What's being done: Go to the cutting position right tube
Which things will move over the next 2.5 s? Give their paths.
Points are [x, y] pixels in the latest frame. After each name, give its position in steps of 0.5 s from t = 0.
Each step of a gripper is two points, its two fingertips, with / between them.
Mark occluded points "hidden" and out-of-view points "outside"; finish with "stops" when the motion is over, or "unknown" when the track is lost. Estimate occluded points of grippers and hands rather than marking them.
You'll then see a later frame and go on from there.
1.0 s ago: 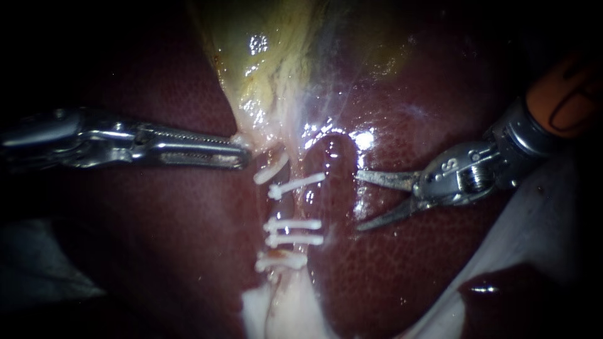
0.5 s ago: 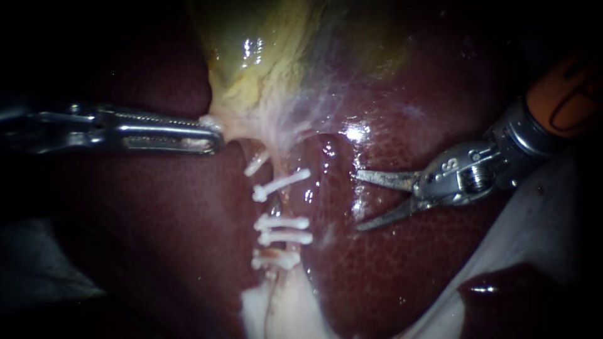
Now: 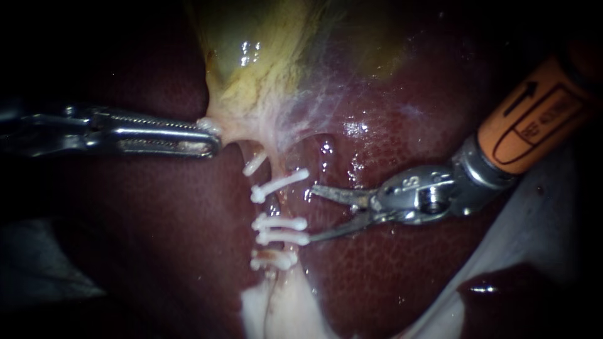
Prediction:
thin artery with white clips: [284, 208] [284, 208] [283, 208] [278, 210] [268, 211] [266, 212]
right gripper: [311, 187]/[307, 240] [287, 192]/[290, 232] [262, 198]/[272, 236] [236, 206]/[253, 246] [206, 199]/[218, 235] [202, 197]/[210, 234]

